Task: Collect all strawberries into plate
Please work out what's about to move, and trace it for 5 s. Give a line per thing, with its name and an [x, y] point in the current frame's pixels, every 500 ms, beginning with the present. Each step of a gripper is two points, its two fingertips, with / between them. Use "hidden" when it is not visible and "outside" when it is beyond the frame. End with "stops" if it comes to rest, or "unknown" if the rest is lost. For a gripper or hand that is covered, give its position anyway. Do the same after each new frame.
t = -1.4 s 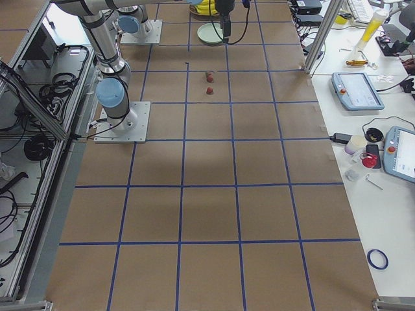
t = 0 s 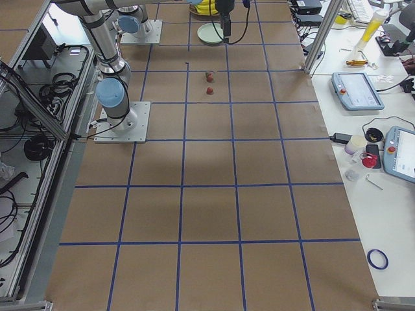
red strawberry: [209, 91] [209, 91] [209, 91] [209, 91] [209, 91] [210, 91] [211, 90] [212, 90] [212, 85] [211, 77] [211, 68]
robot's right gripper: [223, 29]/[226, 42] [223, 30]/[226, 42] [222, 39]/[225, 52] [219, 65]/[221, 77] [208, 82]/[211, 93] [207, 85]/[211, 95] [208, 88]/[210, 95] [208, 90]/[210, 94] [216, 80]/[217, 84] [210, 59]/[210, 63] [207, 61]/[208, 65]

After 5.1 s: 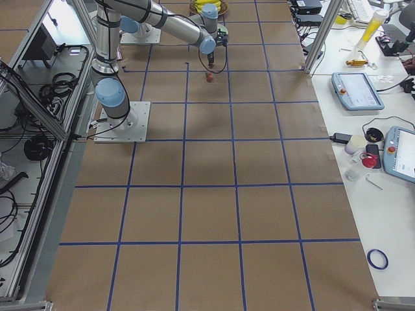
red strawberry: [209, 79] [209, 79] [209, 79] [209, 79] [209, 79] [211, 78] [216, 73] [221, 68] [216, 65] [211, 62] [206, 60]
robot's right gripper: [209, 60]/[210, 65] [213, 60]/[214, 70] [212, 69]/[213, 79] [213, 70]/[211, 80] [213, 74]/[205, 81] [211, 77]/[203, 83] [211, 78]/[208, 80] [221, 60]/[219, 64] [208, 54]/[207, 57] [206, 53]/[204, 59] [209, 56]/[208, 65]

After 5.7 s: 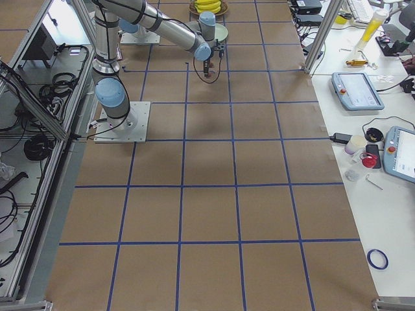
red strawberry: [208, 75] [211, 72] [213, 68] [213, 62] [213, 56] stops
robot's left gripper: outside outside outside outside outside outside outside outside/[215, 2] [214, 1]/[215, 9] [211, 32]/[213, 41] [213, 46]/[215, 55]
robot's right gripper: [206, 69]/[205, 77] [207, 73]/[207, 76] [215, 64]/[215, 67] [213, 51]/[213, 55] [211, 50]/[211, 54] [217, 48]/[217, 60] [220, 50]/[224, 62] [218, 42]/[223, 53] [218, 33]/[221, 45] stops

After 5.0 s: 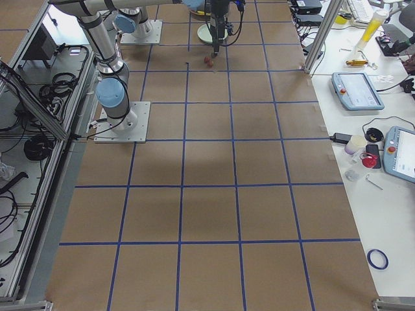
red strawberry: [206, 60] [206, 60] [206, 60] [206, 60] [206, 60] [206, 60] [206, 60] [206, 60] [206, 60] [209, 53] [212, 43]
red strawberry: [213, 55] [213, 55] [211, 50] [207, 43] [203, 36] stops
robot's left gripper: [213, 46]/[215, 54] [213, 52]/[215, 59] [214, 54]/[215, 57] [215, 37]/[215, 40] [211, 32]/[211, 37] [209, 33]/[214, 42] [205, 45]/[217, 51] [201, 54]/[214, 58] [201, 59]/[213, 61] [206, 59]/[211, 61] [218, 40]/[222, 42]

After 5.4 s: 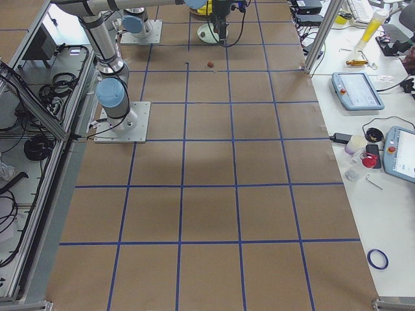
red strawberry: [210, 64] [210, 64] [210, 64] [212, 62] [213, 61] [213, 57] [212, 46] [212, 35] [211, 30] stops
robot's left gripper: [215, 32]/[218, 35] [212, 29]/[221, 35] [211, 41]/[222, 48] [207, 56]/[217, 63] [206, 62]/[212, 67] [212, 57]/[214, 60] [214, 34]/[216, 38] [210, 26]/[213, 31] [218, 9]/[221, 18] outside/[221, 4] outside/[218, 0]
robot's right gripper: [220, 31]/[221, 44] [220, 31]/[222, 44] [219, 31]/[221, 44] [219, 31]/[221, 44] [219, 31]/[221, 44] [219, 31]/[221, 44] [220, 31]/[222, 44] [220, 31]/[222, 44] [220, 31]/[222, 44] [221, 31]/[223, 44] [227, 29]/[229, 41]

